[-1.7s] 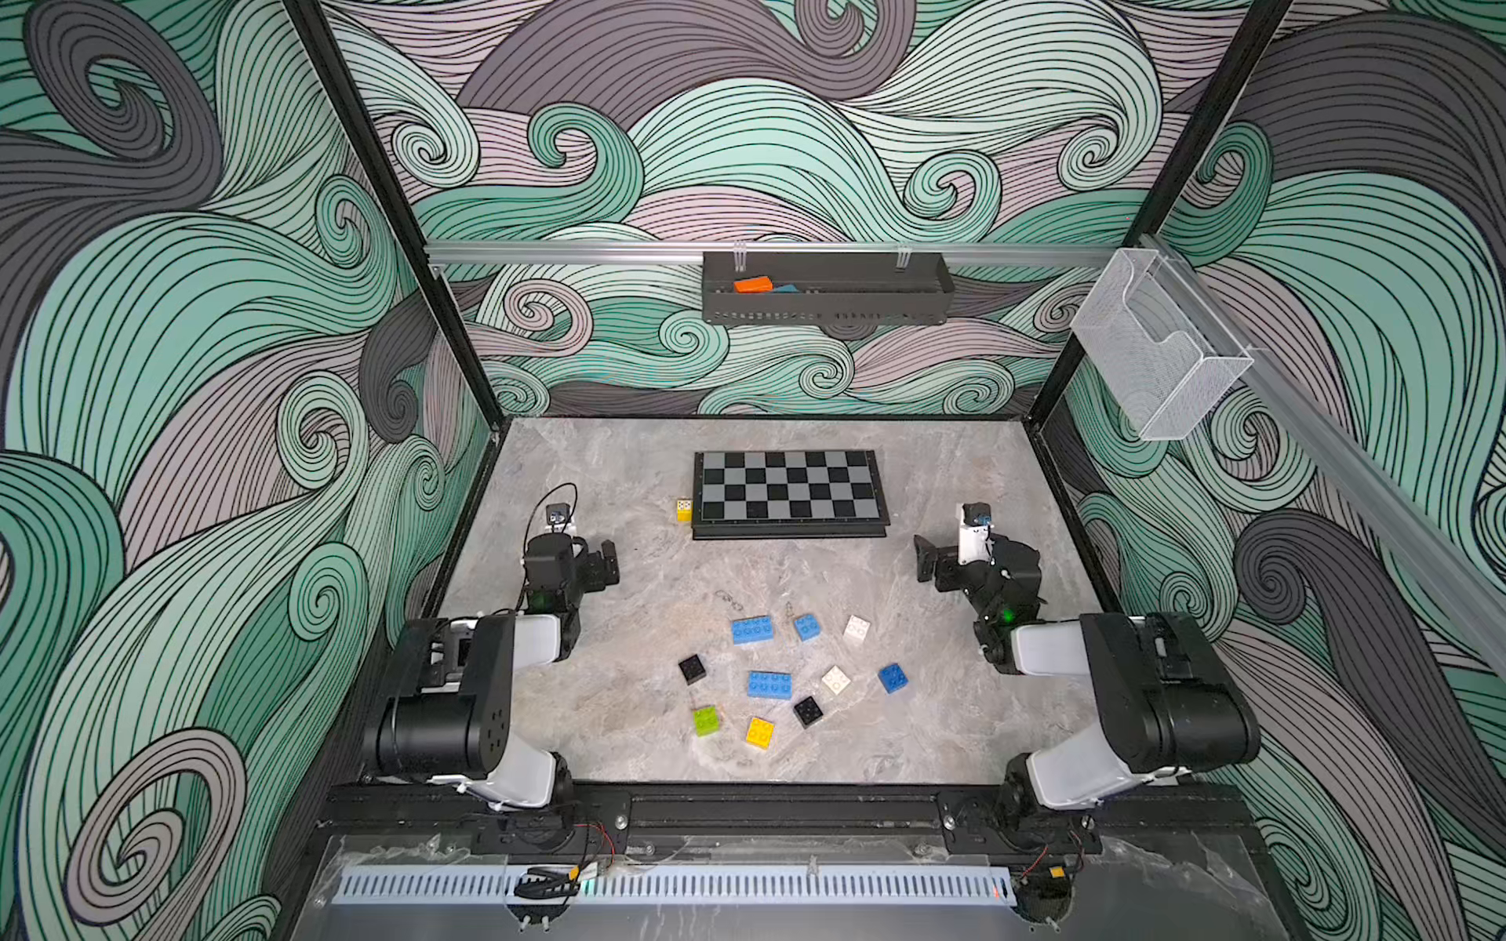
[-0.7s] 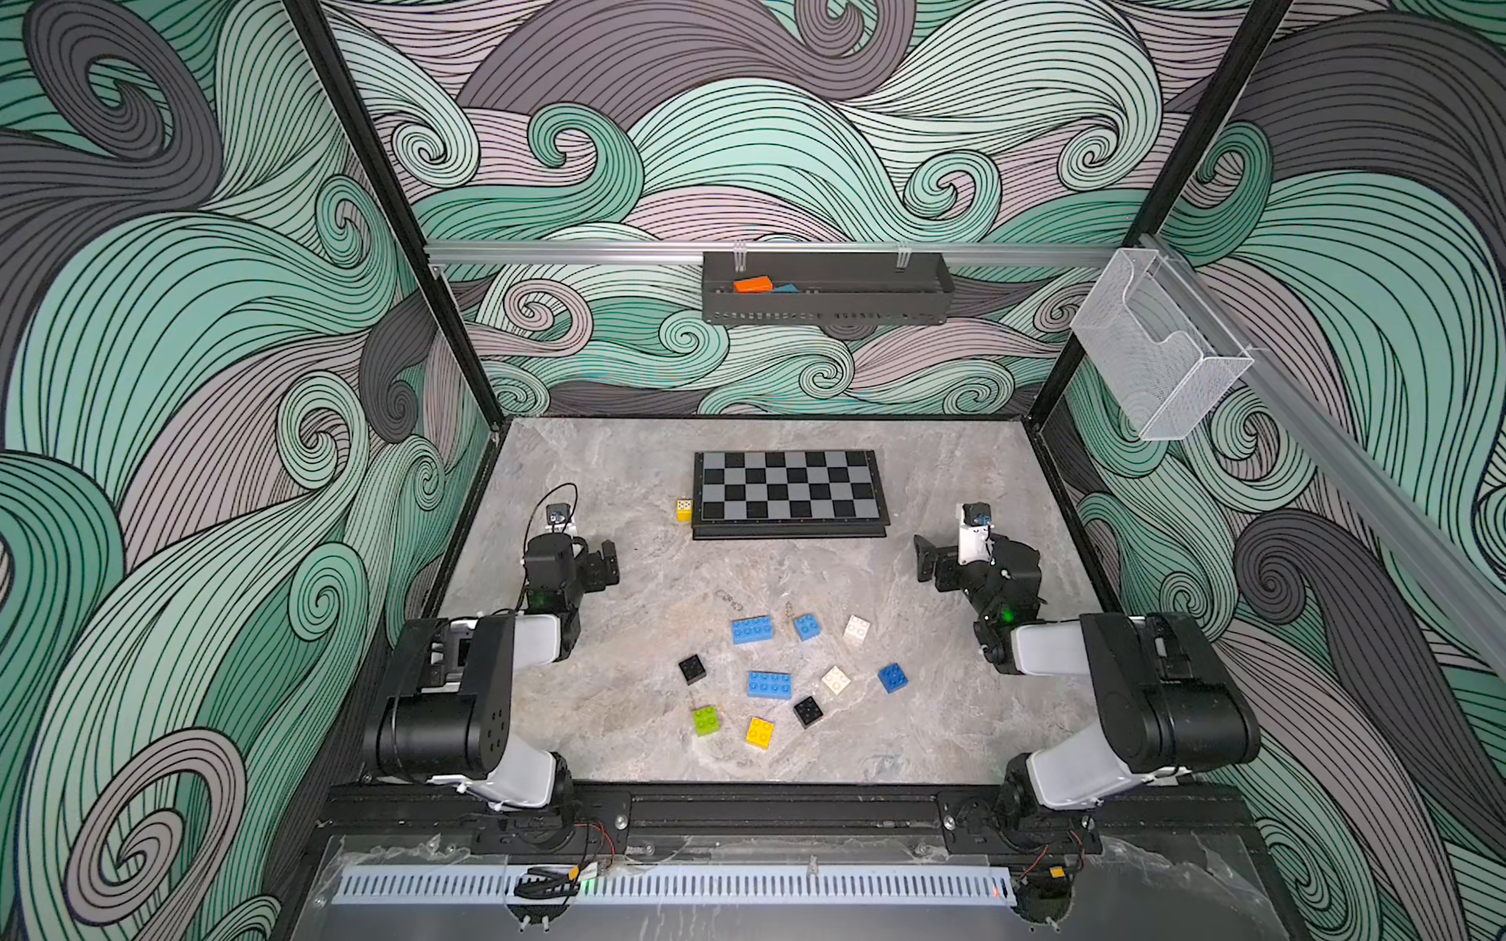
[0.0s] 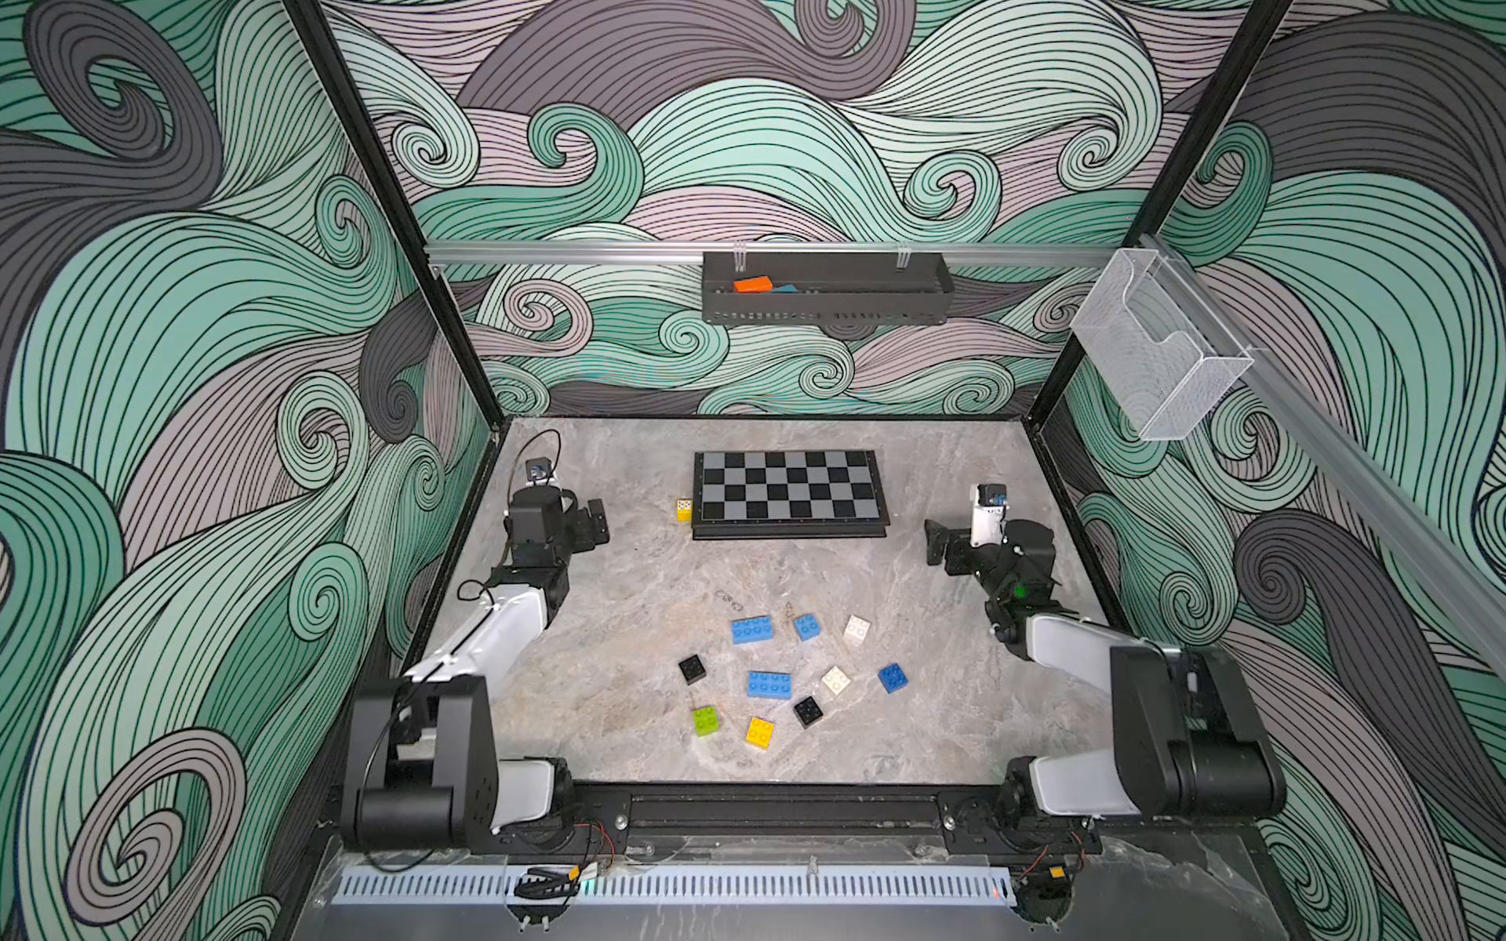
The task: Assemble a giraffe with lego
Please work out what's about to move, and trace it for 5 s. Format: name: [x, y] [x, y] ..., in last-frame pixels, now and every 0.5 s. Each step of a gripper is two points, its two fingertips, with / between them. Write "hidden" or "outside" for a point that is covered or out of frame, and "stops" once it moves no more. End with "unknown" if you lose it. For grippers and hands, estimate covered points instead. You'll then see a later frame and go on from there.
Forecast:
robot's left gripper: [536, 517]/[595, 506] [589, 562]/[644, 540] [631, 630]/[687, 607] [635, 673]/[692, 644] [638, 690]/[692, 661] [635, 697]/[688, 669] [633, 706]/[686, 676] [635, 703]/[688, 673] [632, 718]/[684, 686] [631, 709]/[688, 694] [632, 705]/[691, 710]
robot's right gripper: [926, 522]/[981, 519] [882, 531]/[936, 516] [843, 661]/[892, 619] [820, 730]/[853, 676] [804, 747]/[833, 717] [796, 738]/[829, 710] [797, 725]/[831, 697] [801, 725]/[823, 703] [802, 714]/[815, 697] [782, 734]/[786, 710] [763, 745]/[765, 722]

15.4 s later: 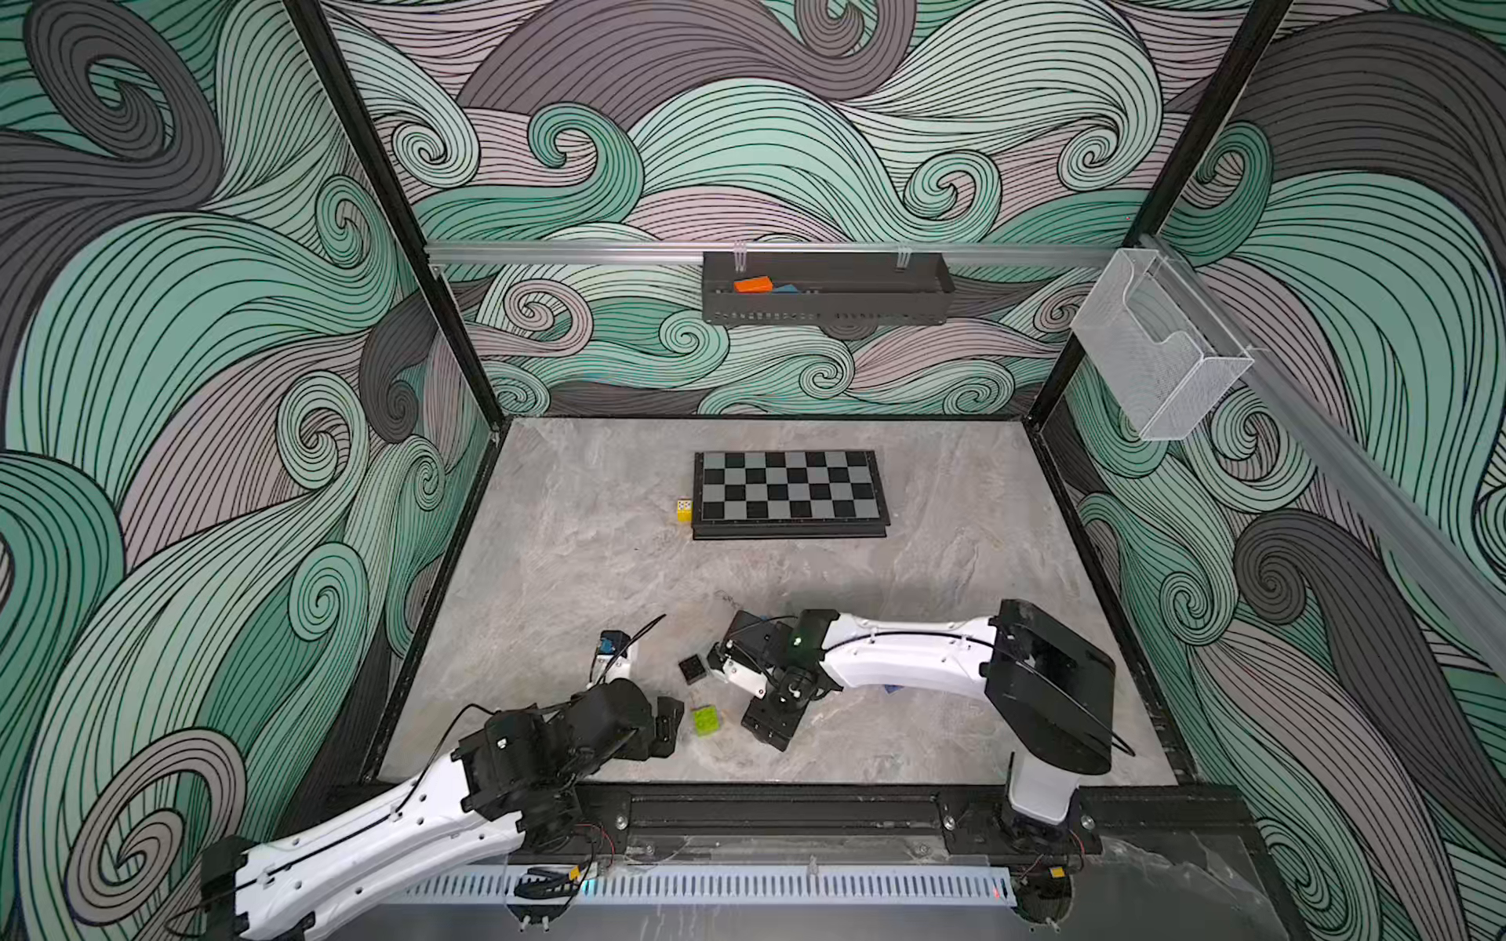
robot's left gripper: [621, 705]/[681, 709] [622, 703]/[683, 707] [648, 684]/[709, 691] [651, 678]/[712, 687] [653, 682]/[714, 694] [665, 673]/[727, 696] [664, 680]/[724, 706] stops
robot's right gripper: [760, 739]/[781, 697] [798, 697]/[837, 651] [834, 689]/[885, 664] [831, 644]/[879, 616] [838, 645]/[873, 608] [839, 637]/[862, 610] [844, 645]/[865, 620] [849, 639]/[860, 624] [831, 664]/[843, 648] [828, 685]/[841, 670] [826, 676]/[840, 660]

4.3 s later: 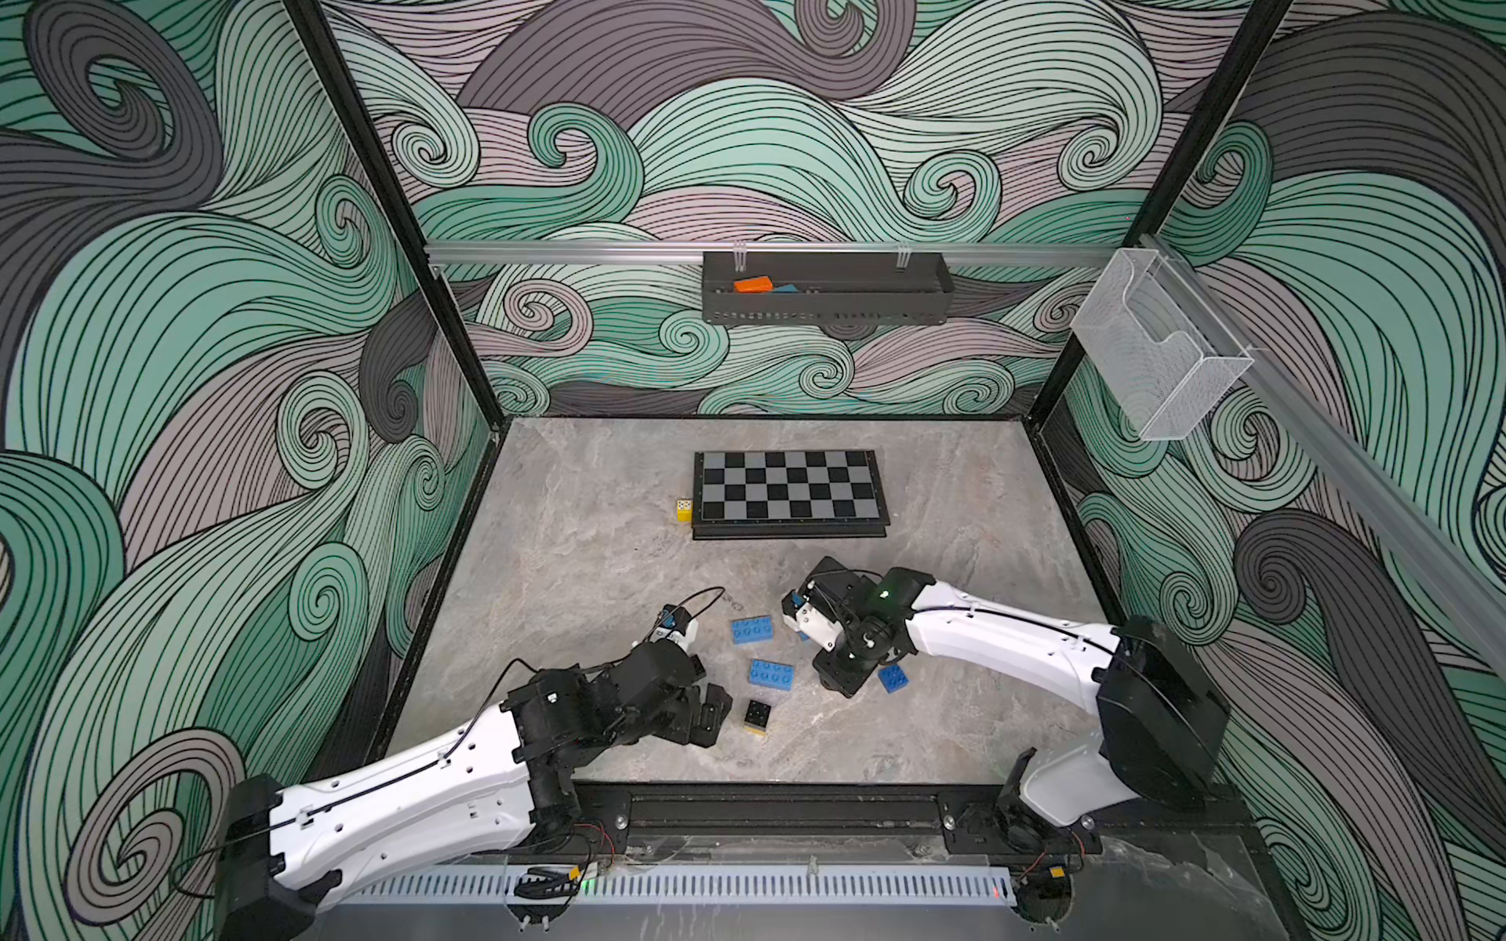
robot's left gripper: [669, 686]/[729, 703] [670, 687]/[729, 704] [670, 687]/[730, 707] [670, 687]/[730, 707] [670, 687]/[730, 707] [671, 689]/[730, 709] [677, 683]/[735, 702] [685, 679]/[745, 700] [697, 697]/[744, 716] [717, 699]/[753, 713] [720, 700]/[755, 713]
robot's right gripper: [827, 684]/[840, 668] [824, 675]/[838, 659] [828, 678]/[841, 662] [828, 682]/[842, 666] [827, 683]/[842, 669] [824, 684]/[839, 671] [823, 684]/[838, 671] [818, 681]/[856, 649] [836, 682]/[879, 657] [845, 693]/[891, 674] [853, 684]/[900, 671]

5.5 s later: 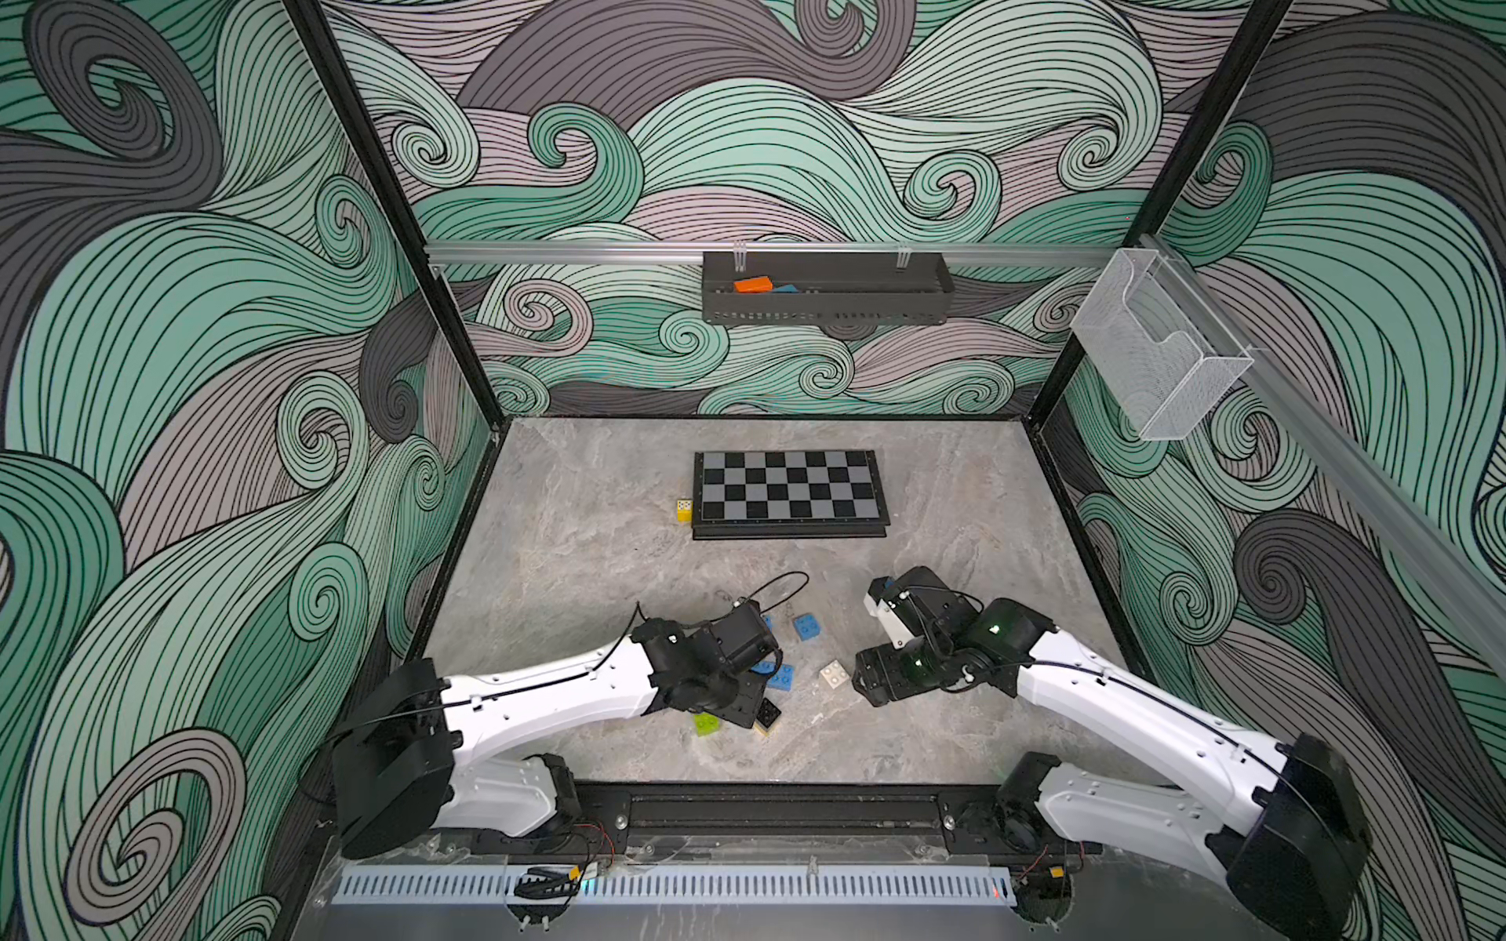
white square lego brick: [833, 675] hidden hidden hidden hidden hidden hidden [814, 715] stops
cream square lego brick: [835, 680] hidden hidden hidden hidden hidden hidden [814, 720] stops
robot's left gripper: [722, 687]/[758, 701] [699, 668]/[740, 680] [683, 667]/[724, 675] [666, 667]/[708, 670] [663, 675]/[705, 676] [658, 681]/[712, 680] [690, 687]/[746, 704] [730, 697]/[779, 721] [747, 704]/[781, 720] [752, 707]/[774, 716] [746, 706]/[768, 714]
robot's right gripper: [855, 685]/[903, 671] [827, 692]/[870, 670] [814, 686]/[840, 667] [813, 696]/[827, 679] [807, 727]/[812, 703] [812, 740]/[818, 698] [827, 673]/[859, 633] [843, 687]/[889, 669] [864, 668]/[914, 659] stops

